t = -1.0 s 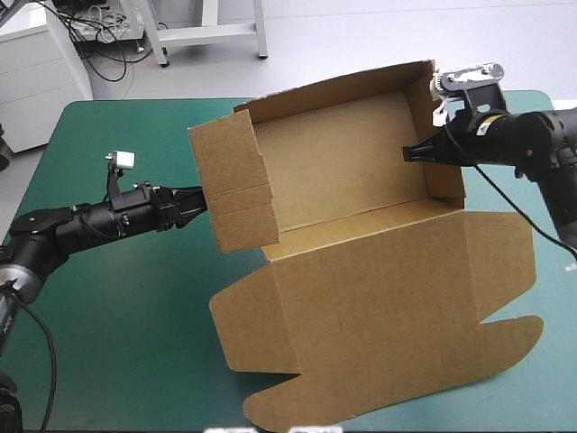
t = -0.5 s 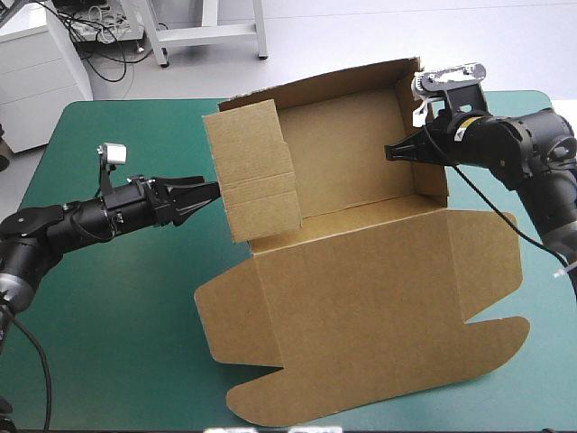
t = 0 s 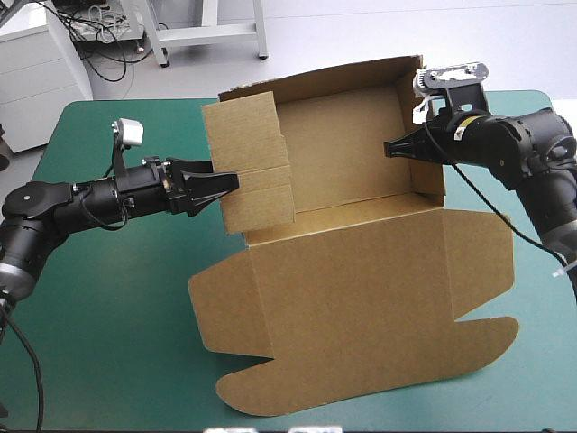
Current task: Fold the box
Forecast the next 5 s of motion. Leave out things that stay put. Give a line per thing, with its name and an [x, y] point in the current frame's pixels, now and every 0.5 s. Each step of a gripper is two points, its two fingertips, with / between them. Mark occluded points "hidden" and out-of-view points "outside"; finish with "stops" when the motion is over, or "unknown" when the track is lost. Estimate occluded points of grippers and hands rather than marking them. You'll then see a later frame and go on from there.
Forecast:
brown cardboard box: [348, 237] [341, 232] [334, 226] [332, 236] [335, 269] [329, 295] [323, 303] stops
left gripper: [239, 181]/[225, 167] [250, 167]/[225, 165] [250, 153]/[228, 156] [243, 154]/[236, 154] [251, 179]/[245, 179] [252, 203]/[245, 203] [251, 213]/[244, 213] [261, 224]/[232, 219] [254, 201]/[217, 194] [206, 197]/[169, 184] [170, 297]/[138, 274]
right gripper: [411, 143]/[418, 143] [408, 141]/[416, 141] [407, 140]/[414, 140] [406, 149]/[414, 149] [403, 175]/[411, 175] [393, 200]/[400, 200] [385, 210]/[393, 210] [369, 222]/[404, 219] [368, 208]/[416, 202] [373, 197]/[420, 190] [365, 205]/[413, 198]

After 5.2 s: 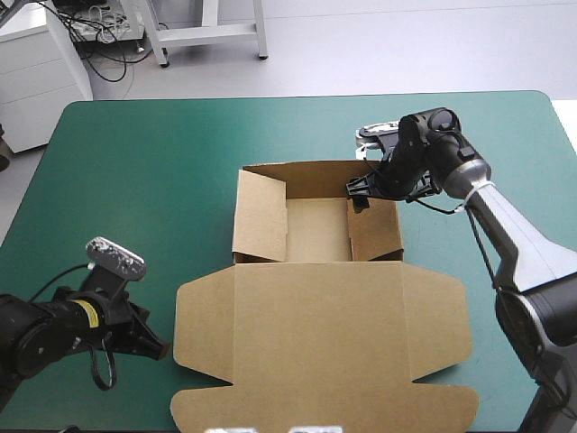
brown cardboard box: [321, 305] [323, 304] [379, 287] [459, 255] [496, 248] [504, 248] stops
left gripper: [162, 345]/[133, 318] [159, 360]/[131, 332] [155, 359]/[125, 329] [155, 355]/[125, 325] [156, 351]/[126, 322] [156, 350]/[127, 320] [154, 350]/[126, 320] [149, 346]/[117, 316] [144, 361]/[109, 333] [147, 372]/[112, 343] [151, 379]/[116, 348]
right gripper: [361, 209]/[409, 202] [372, 214]/[392, 209] [409, 181]/[416, 179] [531, 166]/[535, 167] [571, 173]/[575, 178] outside [532, 144]/[575, 149] [456, 227]/[489, 214] [451, 336]/[480, 309] [452, 376]/[479, 346] [452, 397]/[478, 364]

